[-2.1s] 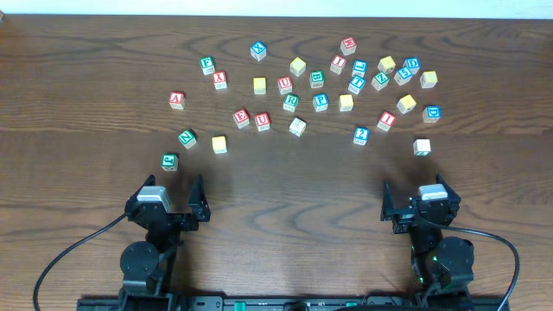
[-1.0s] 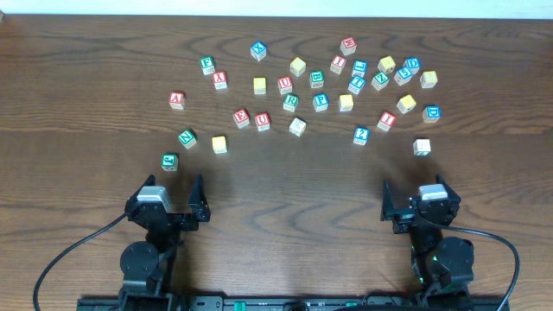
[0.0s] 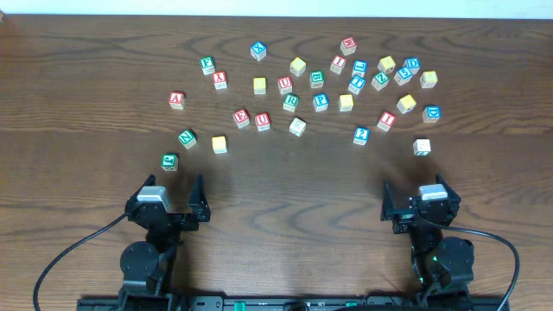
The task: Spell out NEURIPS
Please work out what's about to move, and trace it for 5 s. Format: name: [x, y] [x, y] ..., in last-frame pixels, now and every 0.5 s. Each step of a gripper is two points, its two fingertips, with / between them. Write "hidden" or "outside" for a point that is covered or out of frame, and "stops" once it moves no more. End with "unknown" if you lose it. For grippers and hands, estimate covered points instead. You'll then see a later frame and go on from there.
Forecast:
robot's left gripper: [154, 177]/[198, 177] [149, 165]/[196, 165] [151, 101]/[199, 99] [132, 78]/[179, 67] [130, 93]/[174, 75] [140, 101]/[176, 75] [152, 119]/[185, 95] [160, 128]/[194, 105] [167, 136]/[200, 115] [173, 137]/[207, 121] [173, 149]/[205, 134]

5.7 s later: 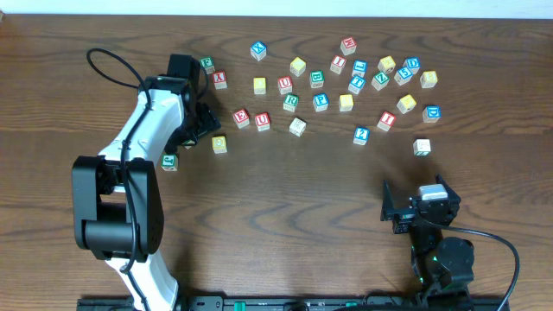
robot's left gripper: [175, 145]/[206, 129] [173, 147]/[203, 132] [178, 142]/[206, 128] [175, 148]/[203, 134] [174, 150]/[201, 135] [178, 148]/[200, 137] [178, 145]/[199, 135] [176, 145]/[195, 135] [176, 142]/[194, 132] [177, 147]/[194, 138] [179, 144]/[192, 137]

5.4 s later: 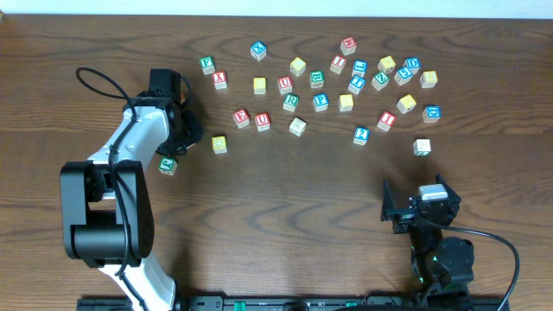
robot's left gripper: [180, 143]/[191, 137] [181, 143]/[191, 138] [181, 141]/[189, 137] [174, 136]/[183, 133] [191, 154]/[201, 152] [209, 170]/[219, 170] [225, 178]/[235, 178] [233, 174]/[243, 175] [232, 177]/[242, 178] [231, 179]/[241, 180] [242, 183]/[252, 184]

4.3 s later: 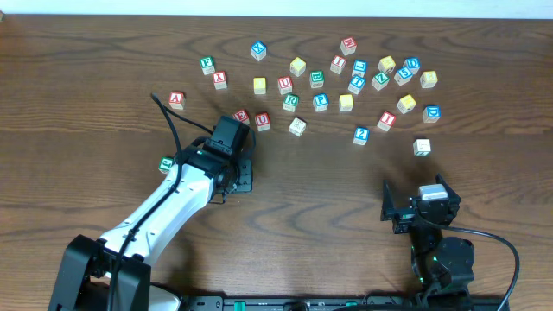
robot's left gripper: [231, 179]/[241, 179] [239, 182]/[249, 182] [242, 183]/[252, 183] [242, 183]/[252, 183] [244, 181]/[253, 182] [242, 182]/[255, 182] [240, 183]/[255, 184] [240, 178]/[258, 179] [240, 166]/[261, 167] [236, 132]/[259, 132] [232, 111]/[253, 108]

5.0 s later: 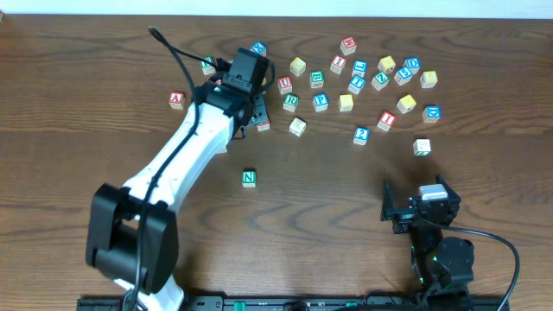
robot's left gripper: [232, 111]/[253, 108] [225, 113]/[245, 107] [227, 106]/[248, 99] [230, 108]/[251, 102] [230, 117]/[250, 111] [230, 118]/[248, 112] [229, 117]/[247, 111] [229, 117]/[247, 110] [230, 120]/[247, 114] [232, 120]/[244, 116] [233, 120]/[243, 116]

